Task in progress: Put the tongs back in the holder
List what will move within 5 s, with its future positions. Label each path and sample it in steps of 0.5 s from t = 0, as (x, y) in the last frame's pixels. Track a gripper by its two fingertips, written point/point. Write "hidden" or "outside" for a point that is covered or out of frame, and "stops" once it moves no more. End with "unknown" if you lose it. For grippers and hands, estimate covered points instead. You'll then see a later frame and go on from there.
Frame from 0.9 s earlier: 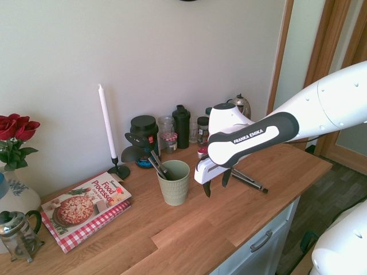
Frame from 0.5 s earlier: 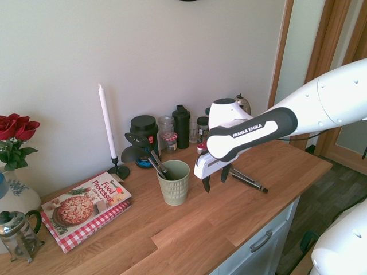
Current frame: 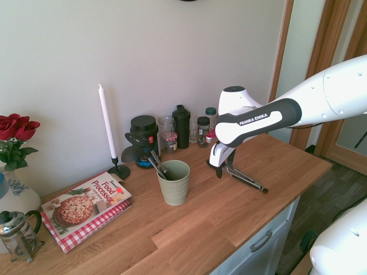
metal tongs with black tips: (236, 175) (236, 175) (236, 175) (236, 175) (234, 175) (234, 176) (235, 167) (231, 141) (208, 120) (173, 118) (171, 122)
robot gripper: (220, 178)/(229, 166) (220, 177)/(229, 166) (217, 179)/(227, 167) (217, 180)/(225, 169) (218, 179)/(223, 171) (222, 178)/(225, 173) (224, 167)/(227, 163) (221, 139)/(224, 136) (199, 116)/(204, 113) (165, 113)/(171, 111) (162, 118)/(169, 116)

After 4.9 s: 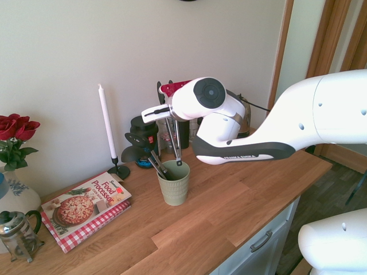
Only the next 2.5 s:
metal tongs with black tips: (171, 120) (170, 130) (171, 144) (173, 152) (171, 154) (170, 154)
robot gripper: (162, 117)/(169, 115) (161, 127)/(168, 125) (162, 142)/(169, 139) (162, 151)/(174, 147) (159, 153)/(178, 147) (174, 158)/(192, 152)

